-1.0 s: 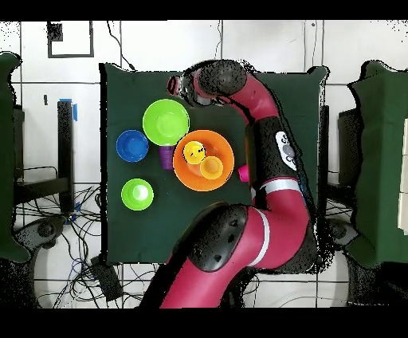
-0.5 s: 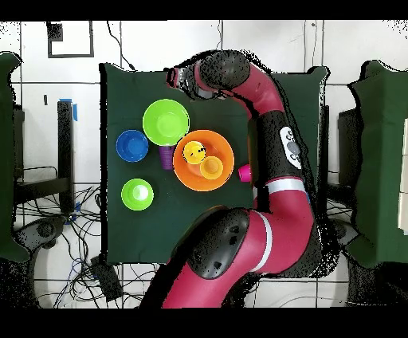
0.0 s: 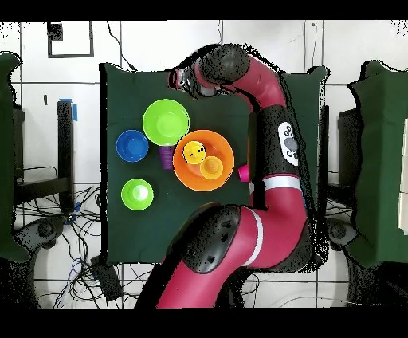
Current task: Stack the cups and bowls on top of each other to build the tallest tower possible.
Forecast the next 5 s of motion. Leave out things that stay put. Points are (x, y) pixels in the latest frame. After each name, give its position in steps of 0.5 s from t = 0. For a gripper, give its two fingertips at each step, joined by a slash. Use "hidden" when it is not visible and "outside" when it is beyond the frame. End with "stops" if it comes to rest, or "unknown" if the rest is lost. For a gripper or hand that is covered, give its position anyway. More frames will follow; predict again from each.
gripper: (168, 86)/(179, 88) (166, 100)/(178, 100) (173, 96)/(185, 96) (178, 88)/(191, 87) (183, 90)/(195, 90) (185, 96)/(197, 95) (181, 104)/(192, 104) (172, 105)/(183, 105) (169, 90)/(181, 90) (169, 79)/(181, 79) (168, 84)/(180, 83)

